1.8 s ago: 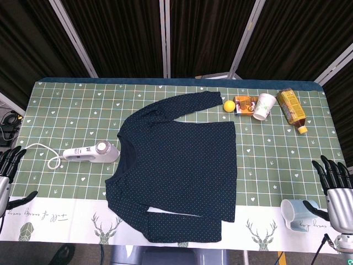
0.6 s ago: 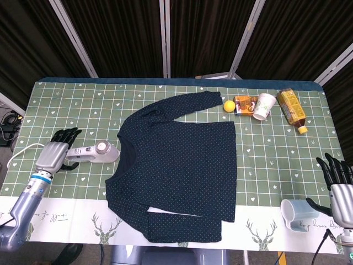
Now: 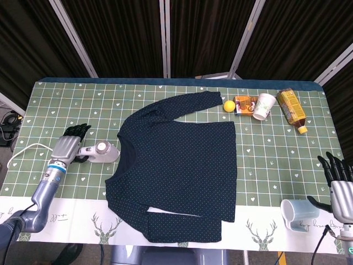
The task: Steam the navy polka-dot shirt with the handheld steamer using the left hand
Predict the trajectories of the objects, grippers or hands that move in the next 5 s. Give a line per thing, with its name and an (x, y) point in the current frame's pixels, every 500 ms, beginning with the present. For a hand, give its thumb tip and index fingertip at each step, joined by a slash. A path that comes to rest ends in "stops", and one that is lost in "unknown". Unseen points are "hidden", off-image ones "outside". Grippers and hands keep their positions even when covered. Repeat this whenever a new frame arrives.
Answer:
white handheld steamer: (94, 153) (94, 153) (95, 152) (111, 152) (141, 152) (164, 157) (172, 170) (173, 180) (167, 177) (156, 170) (157, 171)
left hand: (89, 156)/(91, 126) (88, 156)/(87, 146) (89, 156)/(88, 146) (103, 155)/(104, 144) (133, 153)/(137, 142) (157, 157)/(163, 145) (165, 169)/(173, 157) (166, 178)/(174, 167) (160, 175)/(167, 164) (149, 169)/(156, 158) (151, 170)/(158, 159)

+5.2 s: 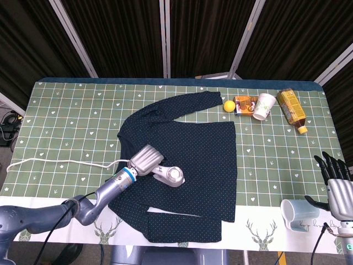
white handheld steamer: (162, 174) (174, 182) (173, 182) (163, 177) (152, 172) (146, 170) (151, 174) (161, 183) (161, 185) (147, 174) (128, 157)
left hand: (155, 173)/(162, 162) (166, 181)/(175, 170) (165, 181)/(174, 170) (156, 176)/(163, 164) (145, 173)/(152, 161) (139, 170)/(145, 159) (144, 175)/(151, 163) (153, 183)/(161, 171) (153, 184)/(161, 173) (140, 174)/(147, 162) (120, 159)/(126, 148)

